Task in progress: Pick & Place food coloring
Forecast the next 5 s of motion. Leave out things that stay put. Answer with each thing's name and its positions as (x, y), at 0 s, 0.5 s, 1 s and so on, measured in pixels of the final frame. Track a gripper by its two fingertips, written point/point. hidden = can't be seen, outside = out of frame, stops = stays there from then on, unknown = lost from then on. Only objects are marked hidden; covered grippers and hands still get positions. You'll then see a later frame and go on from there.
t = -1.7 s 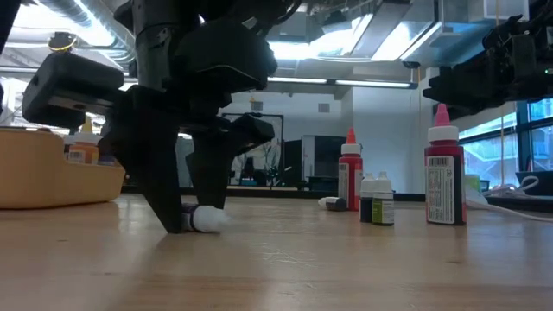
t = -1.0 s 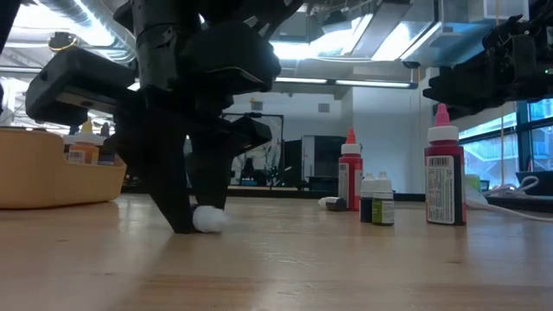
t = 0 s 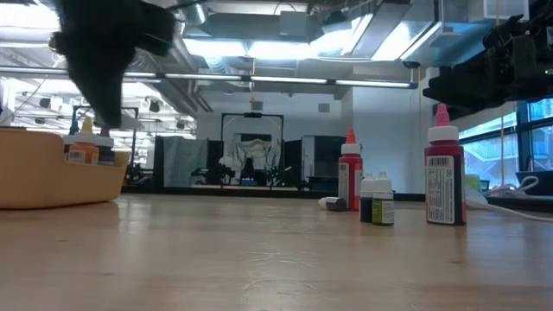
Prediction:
robot's left gripper: (116, 129)/(117, 128) (44, 152)/(49, 153) (27, 159)/(34, 160) (74, 116)/(74, 110) (73, 108)/(63, 90) (3, 143)/outside outside outside outside (8, 125)/(1, 125) (58, 72)/(61, 72)
robot's right gripper: (428, 84)/(423, 93) (428, 84)/(423, 93) (428, 84)/(423, 93) (428, 84)/(423, 93) (428, 84)/(423, 93) (428, 84)/(423, 93) (428, 84)/(423, 93) (428, 88)/(422, 97) (426, 96)/(421, 104) stops

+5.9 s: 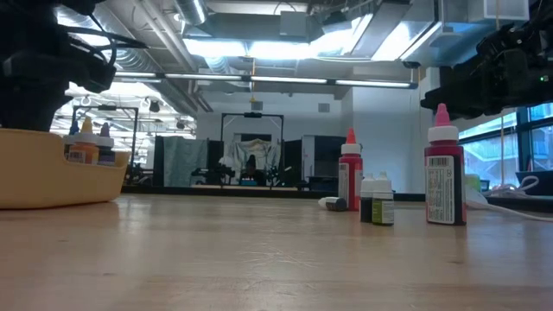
red food coloring bottle: (350, 175) (350, 175) (350, 175) (350, 175) (350, 175) (349, 174) (302, 127) (224, 74) (183, 159) (184, 164) (185, 168)
robot's left gripper: (32, 159)/(36, 160) (47, 140)/(53, 141) (161, 28)/(162, 12) outside outside outside outside outside outside stops
robot's right gripper: (425, 97)/(421, 104) (426, 96)/(421, 103) (425, 64)/(416, 75) (377, 90)/(371, 96) (350, 133)/(345, 135) (348, 155)/(343, 155) (305, 86)/(305, 89) (218, 45)/(218, 51) (186, 134)/(186, 136) (184, 148)/(185, 149) (185, 150)/(187, 151)

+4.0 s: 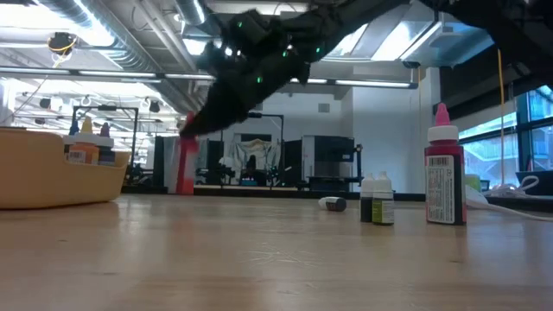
red food coloring bottle: (183, 159) (184, 164) (185, 168) stops
robot's left gripper: outside outside outside outside outside outside outside (249, 26)/outside (231, 70)/(241, 45) (191, 129)/(209, 121) (183, 143)/(202, 139)
robot's right gripper: (186, 134)/(186, 136) (184, 148)/(185, 149) (185, 150)/(187, 151) (183, 118)/(184, 122) (246, 20)/(236, 34) (349, 36)/(340, 46) (395, 48)/(385, 58) (395, 51)/(385, 59) (396, 54)/(386, 62) stops

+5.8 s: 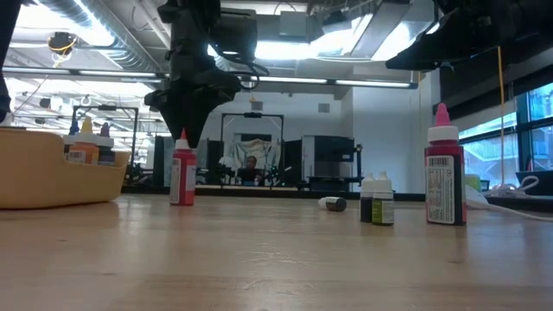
red food coloring bottle: (183, 171) (174, 136) (105, 71) (74, 95) (43, 118) (45, 138) (66, 149) (57, 159) stops
blue food coloring bottle: (74, 155) (74, 155) (74, 155) (74, 155) (74, 155) (74, 155) (92, 158) hidden hidden hidden hidden
robot's left gripper: (181, 148)/(191, 147) (174, 115)/(182, 113) (102, 49)/(113, 46) (61, 71)/(73, 71) (43, 94)/(56, 97) (43, 111)/(56, 115) (64, 124)/(79, 128) (67, 124)/(84, 128) (91, 93)/(105, 94) (232, 45)/(236, 32) (256, 30)/(256, 13)
robot's right gripper: (398, 58)/(387, 65) (398, 59)/(387, 67) (397, 63)/(387, 69) (396, 64)/(386, 70) (395, 66)/(386, 72) (395, 66)/(386, 72) (395, 66)/(386, 72) (395, 66)/(386, 72) (395, 66)/(386, 72) (408, 53)/(391, 64) (441, 95)/(411, 108)

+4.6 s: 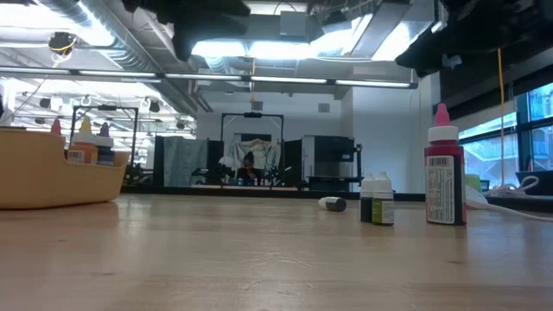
pink food coloring bottle: (444, 173) (444, 173) (406, 127) (368, 81) (250, 77) (194, 141) (187, 168) stops
robot's left gripper: (245, 30)/(247, 15) (255, 36)/(255, 18) (256, 41)/(256, 24) (246, 21)/(243, 2) outside outside outside outside outside outside (206, 62)/(205, 48)
robot's right gripper: (421, 47)/(398, 61) (450, 100)/(417, 114) (441, 141)/(415, 147) (375, 48)/(364, 56) (244, 35)/(241, 42) (186, 121)/(184, 124) (185, 141)/(183, 143) (189, 99)/(186, 103) (298, 48)/(283, 60) (391, 37)/(378, 48) (396, 60)/(386, 69)

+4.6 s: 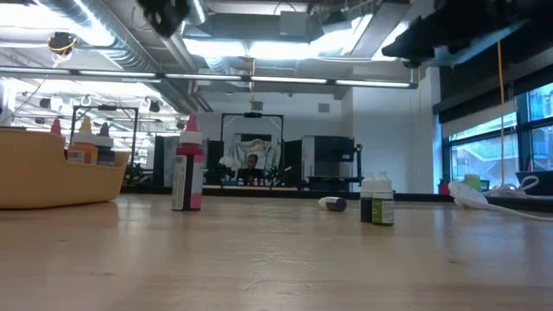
pink food coloring bottle: (188, 168) (188, 168) (188, 168) (188, 168) (188, 168) (189, 168) (186, 162) (174, 145) (89, 83) (39, 112) (43, 149)
robot's left gripper: outside (215, 66)/(215, 53) (239, 96)/(245, 82) (225, 114)/(233, 98) (203, 135)/(205, 128) (185, 147)/(186, 144) (196, 145)/(197, 143) (182, 127)/(183, 124) (101, 67)/(107, 62) (36, 86)/(47, 87) (47, 124)/(61, 126)
robot's right gripper: (395, 42)/(383, 52) (395, 61)/(386, 69) (396, 62)/(386, 70) (396, 62)/(386, 70) (396, 62)/(386, 70) (396, 62)/(386, 70) (396, 62)/(386, 70) (396, 63)/(386, 70) (396, 65)/(386, 72) (394, 69)/(385, 75) (394, 69)/(385, 75)

